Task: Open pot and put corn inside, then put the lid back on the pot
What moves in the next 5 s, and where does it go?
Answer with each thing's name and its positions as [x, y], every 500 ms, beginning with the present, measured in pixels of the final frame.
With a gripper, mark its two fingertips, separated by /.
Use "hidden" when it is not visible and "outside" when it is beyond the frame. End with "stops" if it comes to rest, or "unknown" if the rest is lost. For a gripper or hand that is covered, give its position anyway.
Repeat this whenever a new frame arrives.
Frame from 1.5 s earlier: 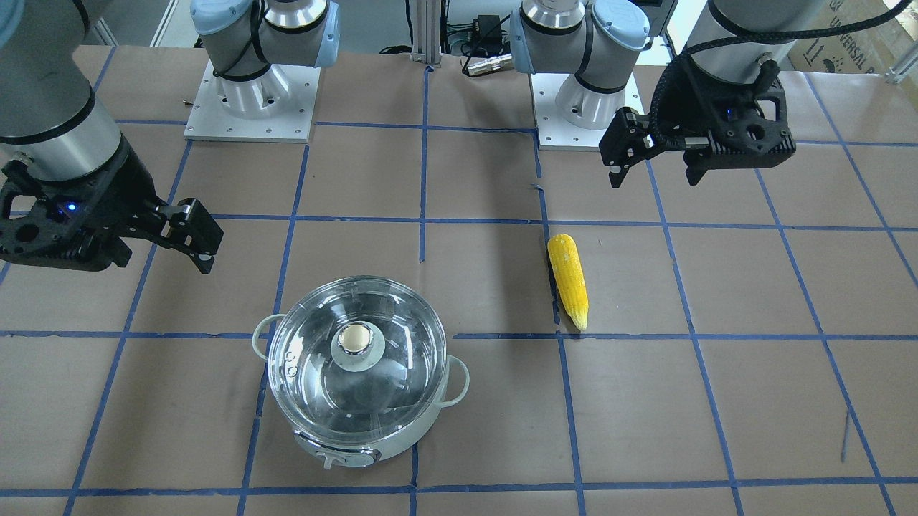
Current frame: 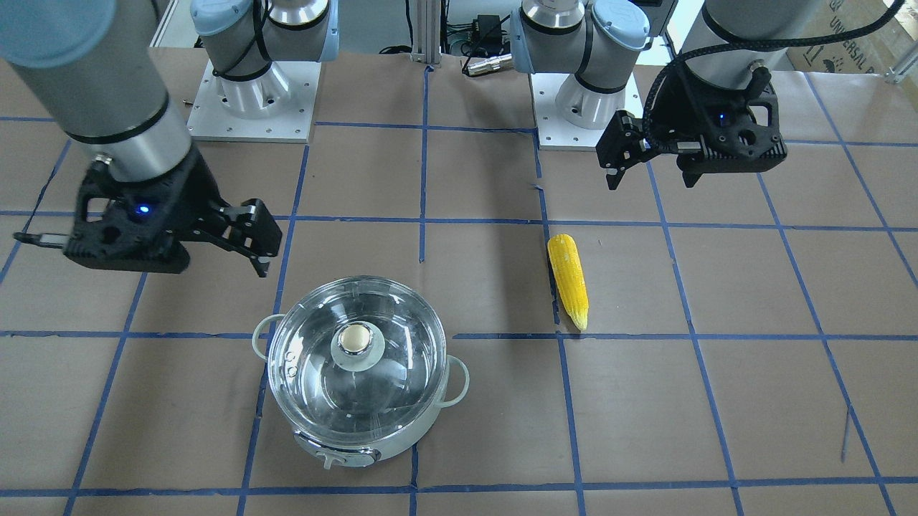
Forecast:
glass pot lid: [357, 354] [357, 354] [357, 354] [357, 354] [357, 354] [357, 354] [357, 354] [354, 352] [333, 346] [269, 326] [206, 306]
robot's left gripper: [682, 182]/[612, 185] [682, 184]/[612, 186] [682, 185]/[612, 187] [683, 185]/[613, 187] [683, 185]/[613, 187] [683, 185]/[613, 187] [683, 185]/[613, 187] [683, 185]/[613, 187] [683, 185]/[613, 187] [681, 185]/[612, 187] [656, 220]/[593, 214]
robot's right gripper: [304, 283]/[228, 279] [376, 325]/[304, 320] [383, 350]/[314, 345] [387, 360]/[320, 355] [387, 356]/[322, 351] [392, 350]/[328, 346] [388, 351]/[335, 347] [371, 349]/[336, 346] [364, 341]/[328, 338] [316, 316]/[275, 312] [225, 292]/[181, 289]

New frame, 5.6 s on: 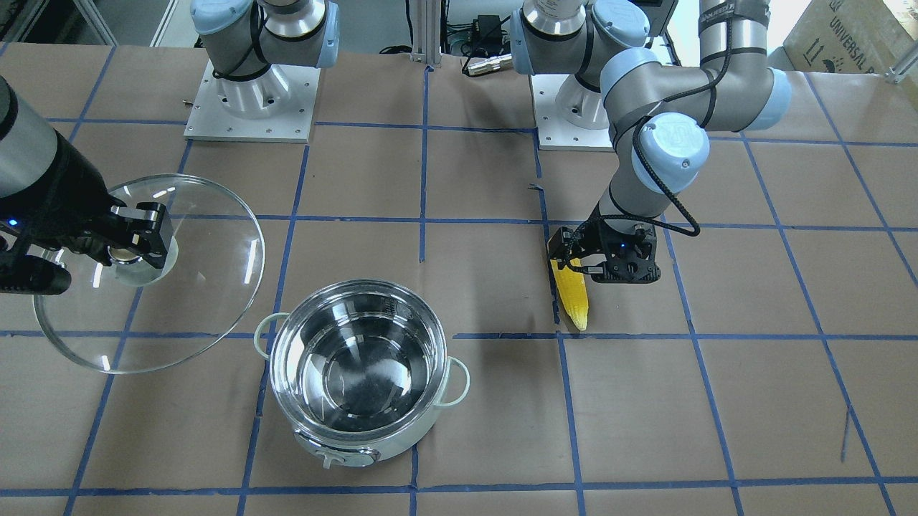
glass pot lid: [149, 274] [159, 263] [169, 253] [172, 252] [175, 254] [163, 255] [148, 255] [134, 256] [132, 257] [153, 261] [199, 269]
yellow corn cob: [568, 281] [569, 281] [569, 281] [560, 297] [548, 318] [498, 339] [443, 360] [388, 381] [380, 382] stops
robot's left gripper: [615, 263]/[564, 262] [597, 272]/[551, 273] [590, 276]/[551, 277] [587, 287]/[567, 288] [571, 310]/[547, 309] [479, 345]/[459, 343] [400, 376]/[381, 375] [389, 369]/[371, 367] [393, 372]/[372, 370] [414, 374]/[352, 366] [467, 358]/[397, 353]
robot's right gripper: [162, 262]/[117, 260] [170, 246]/[126, 244] [182, 240]/[140, 239] [188, 238]/[147, 237] [189, 239]/[148, 238] [179, 243]/[138, 241] [147, 244]/[105, 242] [143, 244]/[101, 242] [143, 244]/[101, 242] [142, 243]/[101, 242] [159, 242]/[116, 241]

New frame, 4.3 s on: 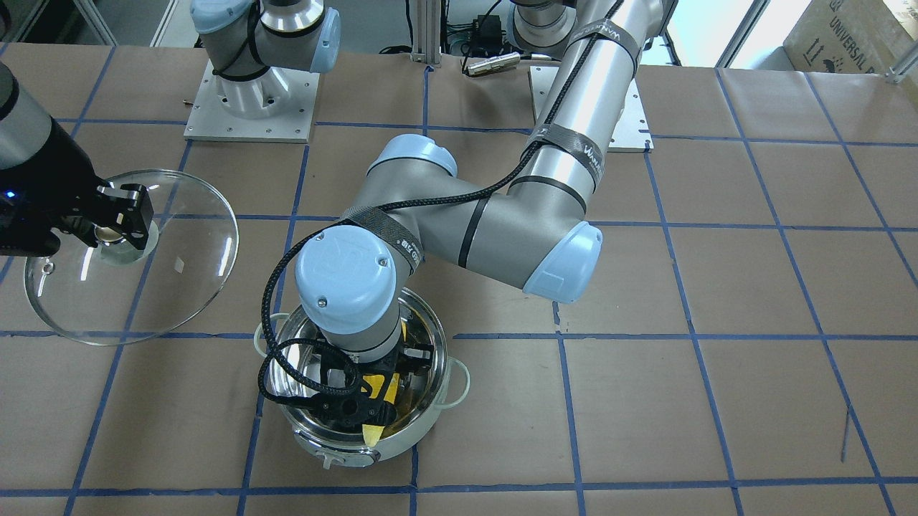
glass pot lid: [132, 257] [178, 265] [224, 274] [266, 287] [300, 310] [334, 334] [360, 353] stops
robot's left gripper: [406, 373]/[361, 368] [424, 368]/[358, 361] [542, 338]/[467, 331] [669, 237]/[587, 229] [694, 180]/[618, 175] [687, 192]/[614, 190] [701, 194]/[628, 194] [704, 196]/[632, 196] [698, 196]/[626, 196] [692, 191]/[622, 190] [691, 182]/[621, 182]
robot's right gripper: [143, 243]/[101, 241] [142, 243]/[100, 241] [200, 243]/[158, 242] [299, 274]/[258, 275] [354, 316]/[316, 320] [373, 335]/[337, 340] [378, 344]/[343, 350] stops

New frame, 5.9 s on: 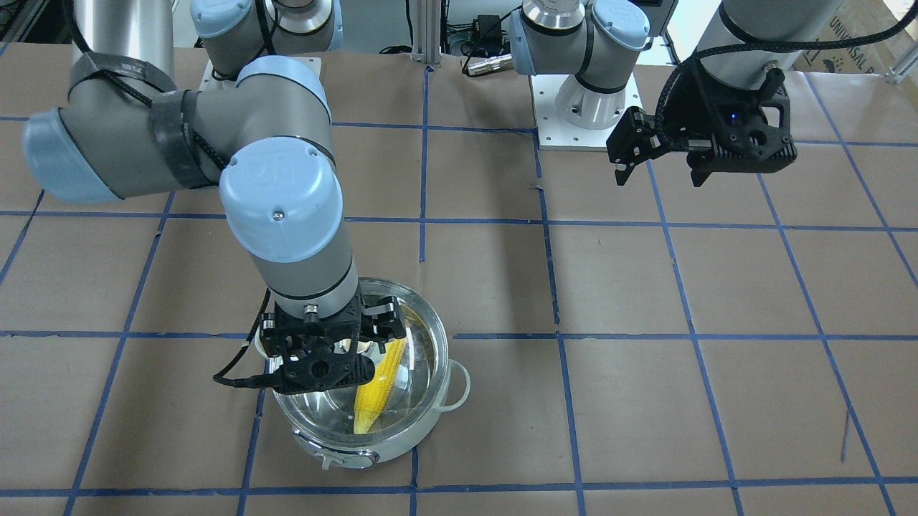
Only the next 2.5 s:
robot's right gripper: [377, 346]/[307, 356] [252, 316]/[169, 322] [186, 271]/[105, 273] [200, 252]/[124, 253] [202, 253]/[126, 253] [217, 251]/[140, 252]

